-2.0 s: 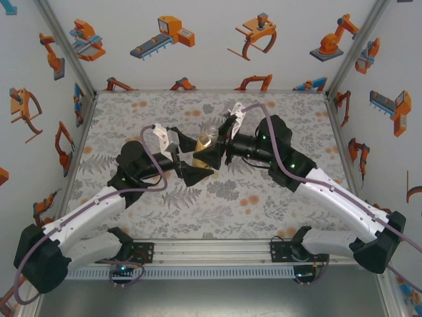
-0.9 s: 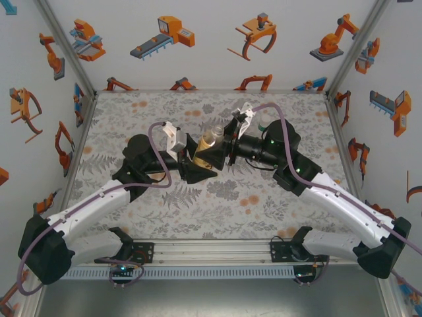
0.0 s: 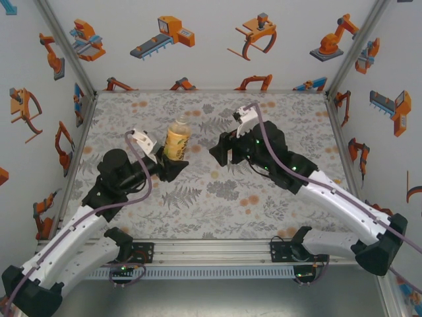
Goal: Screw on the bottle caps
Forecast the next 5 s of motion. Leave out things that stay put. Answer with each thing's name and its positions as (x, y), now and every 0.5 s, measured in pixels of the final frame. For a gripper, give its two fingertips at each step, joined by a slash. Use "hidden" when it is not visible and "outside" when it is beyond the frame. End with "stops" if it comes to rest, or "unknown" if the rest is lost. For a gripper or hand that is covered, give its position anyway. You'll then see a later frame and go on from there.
yellow-label bottle: (176, 142) (167, 147) stops
robot's left gripper: (177, 144)/(185, 154) (166, 150)/(175, 159) stops
robot's right gripper: (212, 139)/(225, 132) (205, 152)/(214, 149) (202, 162)/(212, 159) (203, 165)/(213, 161) (205, 167)/(215, 163) (203, 164)/(213, 161) (203, 165)/(212, 162) (203, 167)/(213, 164) stops

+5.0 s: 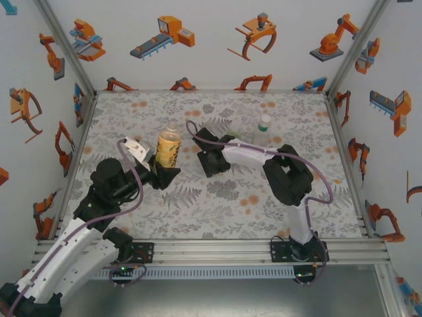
yellow-label bottle: (168, 148) (170, 147) (172, 146) (172, 146) (171, 145) (170, 145) (175, 150) (182, 159) (188, 168) (189, 179) (191, 187)
pale yellow bottle cap: (217, 173) hidden (228, 182) (229, 185) (228, 184) (228, 184) hidden hidden hidden (225, 172) (221, 181)
green-label clear bottle: (234, 133) (237, 133) (248, 135) (248, 135) (246, 137) (245, 137) hidden hidden hidden (245, 137) (245, 137)
robot's left gripper: (167, 152)/(177, 161) (169, 151)/(178, 160) (171, 150)/(180, 159) (172, 150)/(181, 158) (171, 150)/(180, 158) (170, 150)/(179, 158) (170, 150)/(179, 158) (178, 157)/(185, 168) (188, 170)/(191, 184) (189, 176)/(190, 192) (189, 185)/(189, 200)
robot's right gripper: (207, 167)/(216, 163) (214, 166)/(218, 166) (224, 171)/(230, 172) (225, 170)/(234, 172) (220, 174)/(229, 173) (220, 174)/(228, 173) (221, 174)/(228, 173) (218, 164)/(225, 162) (219, 150)/(225, 145) (222, 169)/(224, 160) (220, 182)/(219, 171)

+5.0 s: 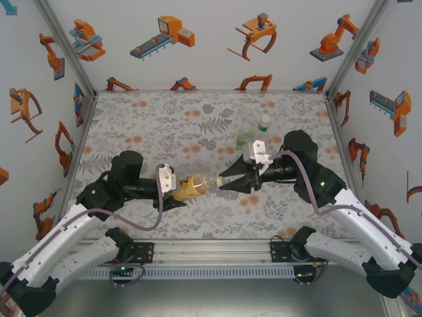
yellow-label bottle: (191, 187) (192, 188) (192, 189) (193, 191) (193, 193) (193, 187) (194, 178) (195, 171) (199, 171) (200, 176) (197, 187)
pale yellow bottle cap: (221, 181) (216, 182) (215, 183) (214, 185) (214, 187) (213, 178) (212, 168) (213, 159) (218, 159) (218, 166) (216, 177)
robot's left gripper: (189, 185)/(189, 200) (189, 187)/(189, 202) (189, 188)/(189, 203) (190, 189)/(189, 204) (190, 191)/(190, 206) (190, 192)/(190, 207) (192, 181)/(193, 195) (192, 167)/(197, 180) (200, 165)/(203, 179) (198, 181)/(198, 196) (194, 195)/(192, 209)
robot's right gripper: (220, 182)/(219, 171) (216, 182)/(214, 171) (213, 183)/(211, 172) (212, 186)/(209, 175) (211, 190)/(208, 179) (210, 189)/(207, 178) (209, 164)/(213, 157) (215, 140)/(222, 143) (212, 144)/(223, 143) (217, 174)/(222, 157) (215, 194)/(213, 177)

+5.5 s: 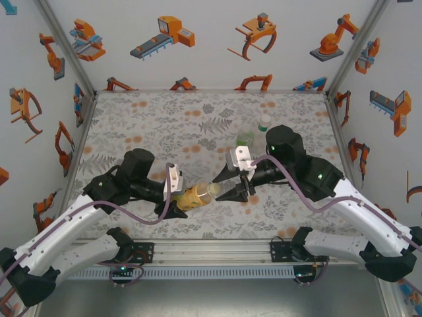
yellow-label bottle: (194, 197) (195, 192) (198, 179) (205, 166) (209, 162) (210, 167) (207, 185) (202, 197) (202, 198) (202, 199) (204, 179)
pale yellow bottle cap: (214, 189) (214, 184) (215, 171) (221, 158) (225, 153) (227, 157) (225, 177) (222, 189) (222, 190) (221, 190) (221, 171)
robot's left gripper: (194, 196)/(191, 211) (194, 196)/(191, 211) (198, 180)/(198, 195) (205, 163)/(209, 177) (209, 159)/(213, 172) (210, 165)/(212, 179) (207, 189)/(206, 203) (204, 199)/(202, 213) (205, 200)/(202, 214) (204, 201)/(201, 215) (203, 175)/(205, 189)
robot's right gripper: (213, 195)/(210, 179) (211, 191)/(209, 180) (211, 166)/(214, 158) (221, 140)/(228, 141) (229, 136)/(237, 138) (231, 146)/(240, 141) (223, 184)/(224, 168) (222, 198)/(219, 180) (220, 197)/(218, 181) (219, 192)/(217, 181) (217, 159)/(222, 153)

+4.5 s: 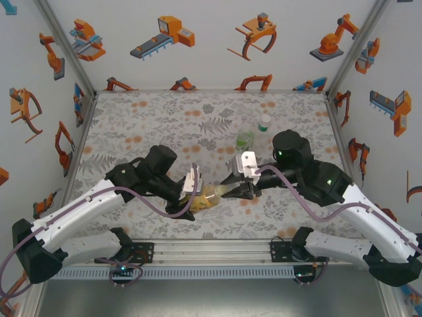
yellow-label bottle: (202, 199) (204, 179) (207, 169) (210, 170) (210, 180) (207, 193) (206, 196) (206, 197) (207, 183) (210, 172) (210, 175)
pale yellow bottle cap: (221, 190) (221, 171) (223, 160) (227, 161) (227, 171) (224, 184) (224, 187) (223, 187) (223, 175) (226, 162) hidden
robot's left gripper: (204, 201)/(201, 215) (203, 175)/(205, 190) (208, 166)/(212, 179) (214, 166)/(216, 180) (212, 187)/(211, 200) (208, 200)/(205, 213) (208, 202)/(205, 215) (209, 203)/(204, 216) (206, 183)/(207, 197) (209, 170)/(212, 183) (212, 172)/(215, 186)
robot's right gripper: (219, 192)/(217, 181) (217, 159)/(222, 154) (228, 142)/(235, 144) (227, 138)/(239, 139) (230, 164)/(237, 149) (223, 194)/(222, 173) (220, 192)/(219, 176) (219, 191)/(218, 180) (217, 167)/(221, 160) (230, 145)/(237, 147) (225, 146)/(238, 146)

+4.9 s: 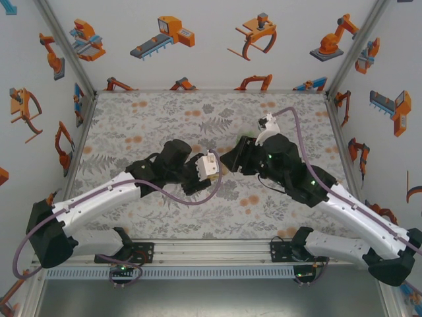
yellow-label bottle: (210, 172) (211, 186) (207, 197) (207, 198) (206, 197) (207, 189) (209, 182) (211, 176) (211, 189) (208, 201) (208, 198)
pale yellow bottle cap: hidden (228, 180) (224, 190) (223, 192) (222, 190) (223, 182) (225, 175) (226, 168) (226, 181) (225, 193) (225, 191)
robot's left gripper: (211, 170)/(214, 184) (212, 189)/(211, 203) (207, 201)/(204, 215) (206, 203)/(203, 217) (206, 203)/(203, 217) (207, 184)/(208, 198) (209, 172)/(213, 185) (212, 174)/(215, 187) (215, 192)/(213, 206) (208, 208)/(205, 221) (207, 210)/(204, 223)
robot's right gripper: (226, 145)/(237, 147) (227, 172)/(233, 156) (222, 195)/(222, 178) (219, 194)/(218, 180) (218, 192)/(217, 182) (218, 170)/(222, 163) (230, 150)/(236, 152) (229, 149)/(238, 151) (234, 171)/(240, 155) (226, 200)/(224, 180) (221, 200)/(219, 186)

